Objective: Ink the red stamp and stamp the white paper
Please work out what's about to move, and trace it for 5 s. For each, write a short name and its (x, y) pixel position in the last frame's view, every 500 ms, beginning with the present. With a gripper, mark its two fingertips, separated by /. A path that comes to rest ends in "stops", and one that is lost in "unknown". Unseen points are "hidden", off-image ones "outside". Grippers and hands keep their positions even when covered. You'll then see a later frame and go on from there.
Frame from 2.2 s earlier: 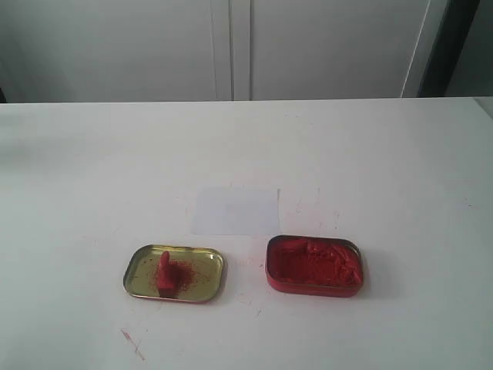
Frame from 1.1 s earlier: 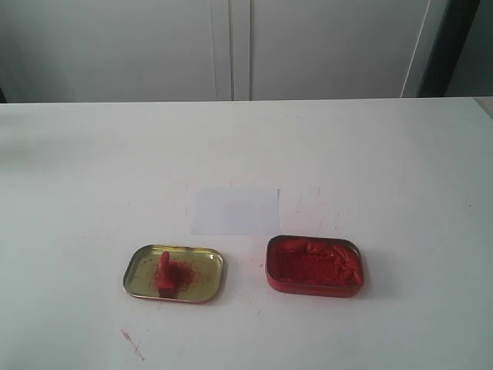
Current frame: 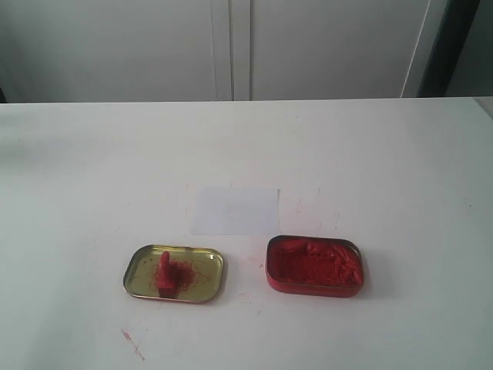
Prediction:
robot's left gripper: outside outside outside outside outside (74, 235)/(77, 236) (138, 230)/(141, 231) (150, 233)/(153, 234) (153, 247)/(156, 247) (151, 243)/(166, 244) (143, 251)/(182, 252)

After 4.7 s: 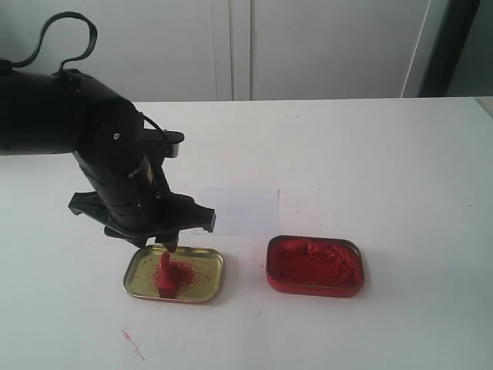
red stamp: (166, 275) (166, 275) (162, 276) (160, 276) (159, 265) (159, 258) (160, 258) (232, 230) (288, 245) (293, 250) (297, 254)
robot's left gripper: (143, 242)/(179, 244) (143, 259)/(181, 262) (146, 265)/(181, 268) (157, 266)/(170, 266) (157, 258)/(171, 259) (158, 252)/(171, 252) (159, 249)/(171, 253) (231, 217)/(240, 224) (300, 235)/(306, 244) (311, 243)/(317, 253) (306, 251)/(312, 261)

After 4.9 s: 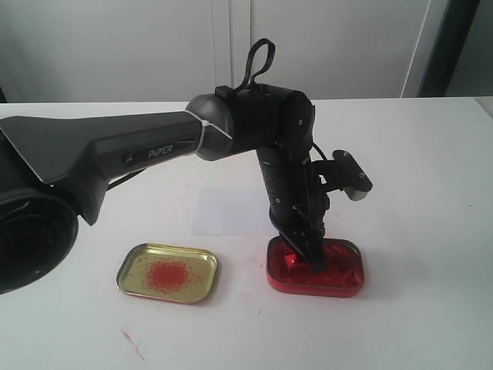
red stamp: (297, 254) (298, 254) (298, 254) (297, 253) (296, 252) (297, 248) (294, 255) (293, 258) (292, 258) (290, 254) (292, 242)
red ink tin: (314, 266) (314, 266) (314, 266) (314, 265) (314, 265) (314, 260) (309, 267) (307, 269) stops
robot's left gripper: (306, 251)/(312, 261) (306, 258)/(312, 268) (306, 262)/(312, 272) (308, 257)/(314, 267) (306, 254)/(312, 264) (310, 240)/(317, 250) (302, 253)/(307, 264) (303, 254)/(308, 265) (302, 252)/(307, 265) (301, 249)/(306, 261) (304, 238)/(309, 251)

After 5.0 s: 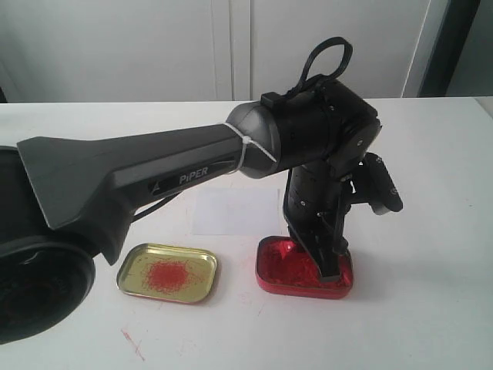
red stamp: (292, 242) (276, 222) (259, 201) (233, 180) (223, 178) (223, 193) (227, 197) (230, 200) (229, 203) (224, 204) (223, 197)
white paper: (236, 211) (236, 211) (236, 211) (236, 211) (236, 211) (236, 211) (236, 211) (236, 211) (233, 213) (228, 215) (226, 216)
robot's left gripper: (304, 238)/(309, 251) (300, 223)/(305, 235) (274, 192)/(281, 201) (235, 174)/(243, 180) (224, 170)/(232, 176) (225, 187)/(233, 192) (236, 183)/(243, 189) (233, 200)/(241, 206) (233, 202)/(240, 208) (227, 200)/(234, 207) (225, 190)/(232, 196)

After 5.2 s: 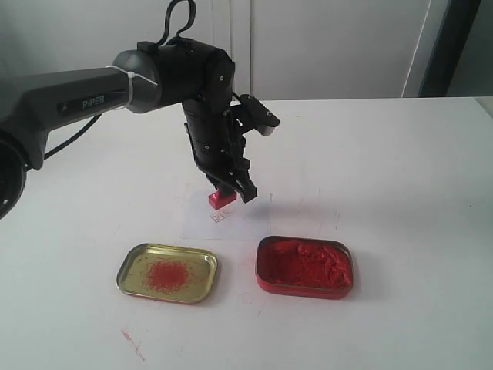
red stamp: (223, 193) (220, 178) (226, 173) (211, 173) (187, 184) (172, 197) (159, 210) (149, 218) stops
robot's left gripper: (225, 186)/(232, 193) (222, 170)/(230, 177) (228, 167)/(237, 172) (210, 162)/(219, 163) (191, 177)/(198, 174) (160, 206)/(167, 202) (155, 215)/(162, 211) (141, 221)/(163, 210) (124, 199)/(143, 191) (133, 196)/(135, 195) (112, 193)/(115, 192)

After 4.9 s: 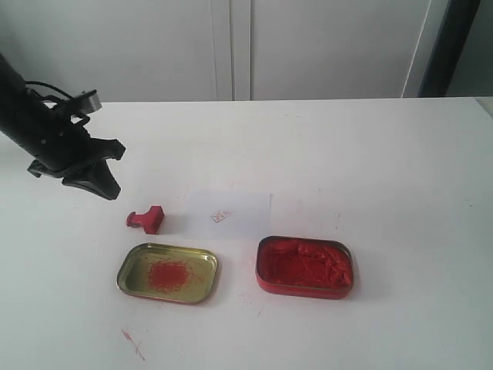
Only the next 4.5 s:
robot's left gripper: (116, 195)/(118, 195) (96, 179)/(99, 179) (65, 187)/(68, 188) (49, 174)/(52, 175) (49, 176)/(52, 177) (45, 177)/(47, 178) (37, 164)/(40, 165) outside outside outside

